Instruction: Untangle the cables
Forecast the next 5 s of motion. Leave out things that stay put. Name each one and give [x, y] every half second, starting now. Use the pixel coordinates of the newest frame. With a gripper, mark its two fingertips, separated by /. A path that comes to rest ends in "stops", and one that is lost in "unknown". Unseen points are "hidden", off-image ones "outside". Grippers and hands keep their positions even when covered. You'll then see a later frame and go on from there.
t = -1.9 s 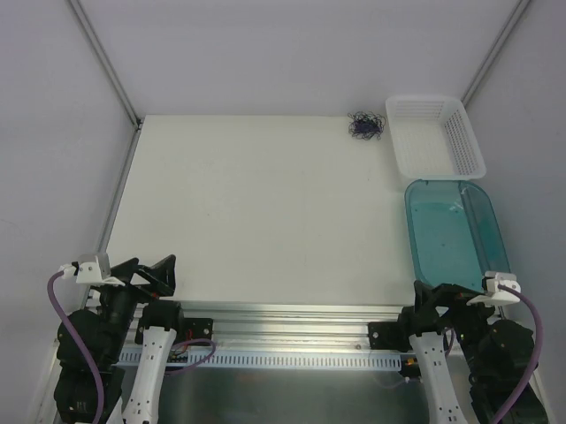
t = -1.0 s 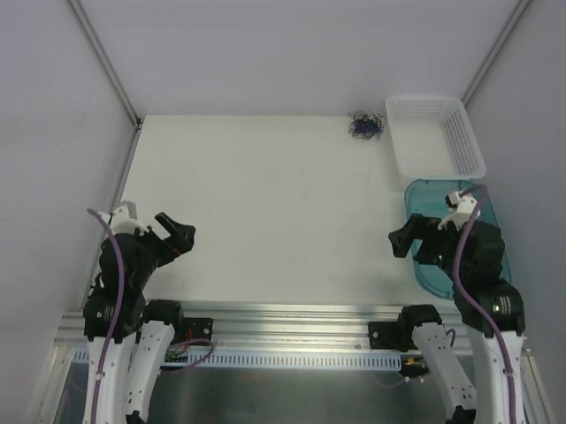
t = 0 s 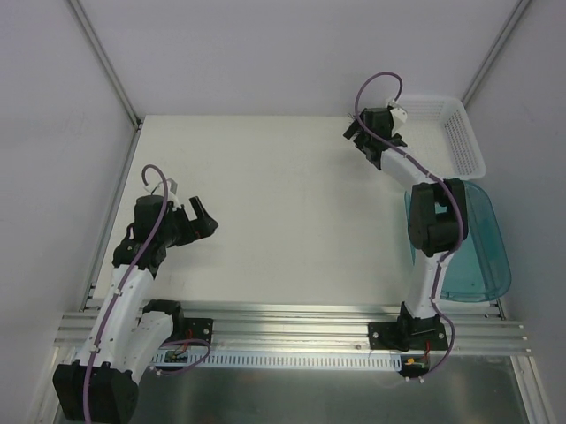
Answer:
tangled cable bundle: [365, 125] hidden hidden [362, 127] [330, 156] [278, 234] [266, 255] stops
short dark cable: hidden hidden hidden [362, 127] [330, 156] [278, 234] [266, 255] [266, 255] [266, 255] [267, 255] [272, 253]
long dark cable: hidden hidden hidden [362, 127] [330, 156] [278, 234] [266, 255] stops
robot's left gripper: [189, 231]/[216, 223] [191, 232]/[218, 224] [192, 233]/[219, 225] [192, 233]/[219, 225] [193, 231]/[219, 224] [204, 235]/[228, 228] [232, 259]/[253, 255] [247, 260]/[272, 262] [250, 255]/[268, 256] [261, 256]/[262, 256] [259, 257]/[259, 257]
robot's right gripper: [352, 133]/[372, 149] [351, 127]/[367, 142] [354, 121]/[365, 137] [363, 132]/[363, 132] [332, 165]/[332, 165] [280, 250]/[288, 250] [291, 249]/[308, 243] [294, 254]/[308, 250] [284, 253]/[296, 251] [279, 247]/[289, 246] [288, 244]/[288, 244]

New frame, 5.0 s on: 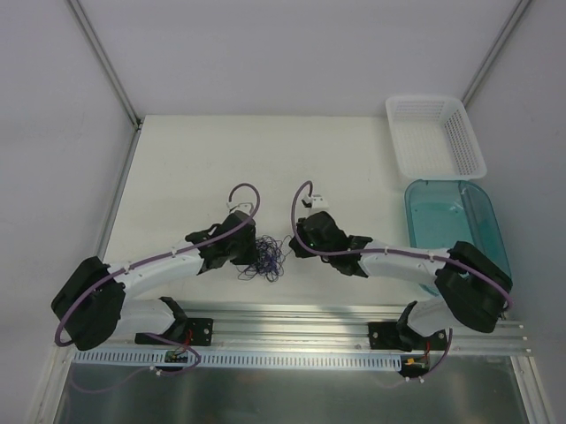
tangled cable bundle: [264, 256] [254, 254] [235, 246] [229, 243] [233, 243] [234, 243] [234, 243] [234, 243] [234, 243] [234, 243] [247, 248]
short dark cable: [272, 253] [311, 235] [375, 244] [395, 237] [399, 201] [416, 152] [419, 122] [427, 149] [430, 151] stops
long dark cable: [264, 256] [254, 254] [235, 246] [229, 243] [233, 243] [234, 243] [234, 243] [234, 243] [234, 243] [234, 243] [249, 247]
robot's left gripper: [258, 257]/[259, 257] [243, 254]/[244, 254] [220, 244]/[221, 244] [215, 245]/[217, 245] [216, 246]/[240, 242] [211, 229]/[241, 229] [193, 236]/[224, 239] [192, 236]/[223, 238] [192, 237]/[224, 238] [206, 250]/[234, 245] [236, 253]/[244, 251]
robot's right gripper: [291, 243]/[291, 243] [361, 215]/[361, 215] [405, 222]/[405, 222] [437, 210]/[437, 210] [425, 166]/[425, 166] [461, 90]/[461, 90] [459, 70]/[459, 70] [430, 105]/[450, 112] [371, 141]/[393, 145] [303, 225]/[329, 222] [289, 252]/[314, 245]

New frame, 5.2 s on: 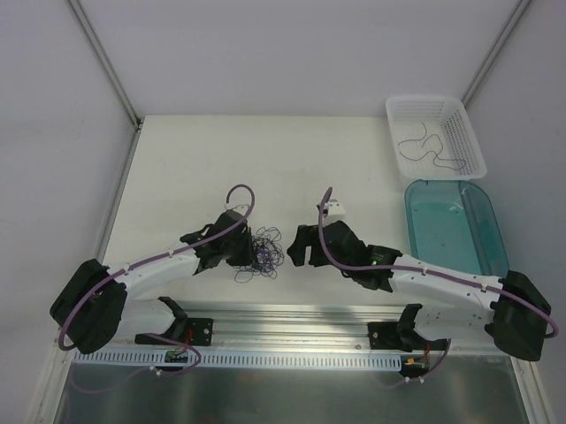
tangled cable bundle: [259, 254] [266, 258] [267, 260] [262, 259] [252, 258] [241, 255] [232, 252] [225, 250] [219, 247] stops
long dark cable: [262, 251] [269, 255] [270, 257] [275, 248] [304, 238] [340, 229] [373, 216] [369, 213] [328, 228] [302, 238] [307, 240]
robot's left gripper: [256, 259]/[257, 259] [262, 264]/[263, 264] [263, 264]/[264, 264] [256, 263]/[257, 263] [247, 263]/[248, 263] [232, 259]/[233, 259] [223, 256]/[224, 256] [213, 252]/[215, 251] stops
robot's right gripper: [288, 250]/[312, 247] [287, 247]/[302, 247] [286, 247]/[291, 247] [312, 232]/[312, 232] [351, 224]/[351, 224] [409, 206]/[409, 206] [463, 187]/[463, 187] [504, 169]/[504, 169] [394, 204]/[394, 204] [343, 239]/[361, 235] [277, 241]/[294, 224]

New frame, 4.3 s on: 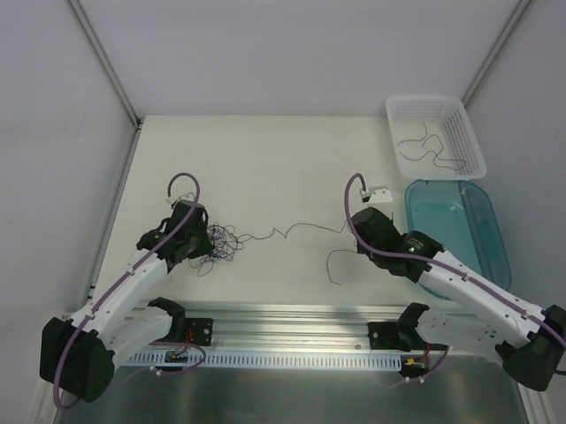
tangled cable bundle: [216, 245] [218, 245] [219, 245] [220, 246] [217, 248] [217, 251] [224, 256] [231, 259] stops
long dark cable: [301, 238] [305, 239] [309, 241] [315, 242] [342, 225] [356, 208] [352, 192] [327, 166] [320, 191] [320, 234] [320, 238]
robot's left gripper: [209, 247]/[211, 246] [213, 248]/[214, 248] [214, 248]/[215, 248] [213, 249]/[215, 248] [210, 248]/[211, 248] [209, 251]/[211, 250] [223, 255]/[227, 254] [222, 257]/[240, 251] [221, 252]/[246, 244] [214, 242]/[239, 239] [200, 236]/[229, 239]
robot's right gripper: [363, 237]/[375, 236] [294, 239]/[313, 224] [269, 241]/[282, 226] [283, 224]/[283, 224] [349, 190]/[349, 190] [368, 162]/[368, 162] [354, 145]/[354, 145] [341, 87]/[341, 87] [329, 196]/[329, 196] [307, 225]/[324, 220] [302, 222]/[324, 217]

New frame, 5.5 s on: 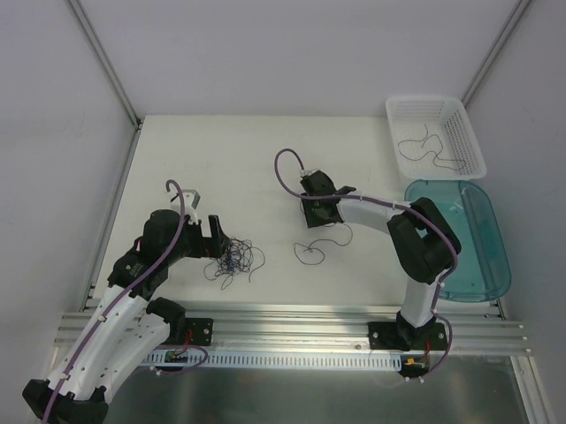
long dark cable: [320, 238] [315, 240] [323, 204] [415, 130] [432, 142] [433, 157] [432, 166] [432, 169] [432, 170] [432, 172] [434, 164]
robot's right gripper: [310, 223]/[319, 221] [314, 222]/[314, 222] [338, 144]/[338, 144] [431, 61]/[431, 61] [458, 55]/[458, 55] [446, 86]/[456, 88] [427, 138]/[446, 144] [430, 176]/[446, 180] [427, 184]/[439, 186] [429, 188]/[429, 188] [437, 175]/[437, 175]

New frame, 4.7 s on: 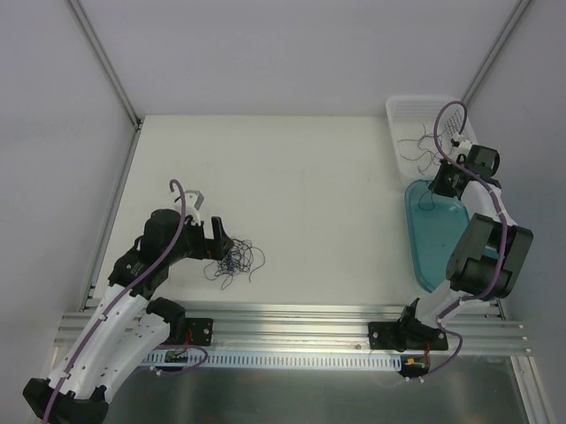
tangled cable bundle: [233, 260] [233, 260] [233, 260] [233, 260] [233, 260] [258, 264] [277, 271] [278, 275] [279, 278] stops
long dark cable: [431, 172] [436, 157] [433, 154] stops
robot's left gripper: [204, 237]/[233, 242] [204, 237]/[232, 242] [205, 240]/[234, 243] [207, 245]/[235, 246] [210, 256]/[232, 249] [255, 259]/[256, 259] [275, 264]/[276, 265] [278, 268]/[279, 268] [279, 273]/[280, 273] stops
robot's right gripper: [431, 187]/[431, 187] [441, 152]/[441, 152] [431, 129]/[449, 138] [379, 150]/[408, 153] [320, 252]/[344, 242] [310, 256]/[335, 247] [298, 259]/[316, 254] [289, 253]/[304, 246] [279, 253]/[293, 242] [275, 255]/[284, 247] [284, 248]/[284, 248]

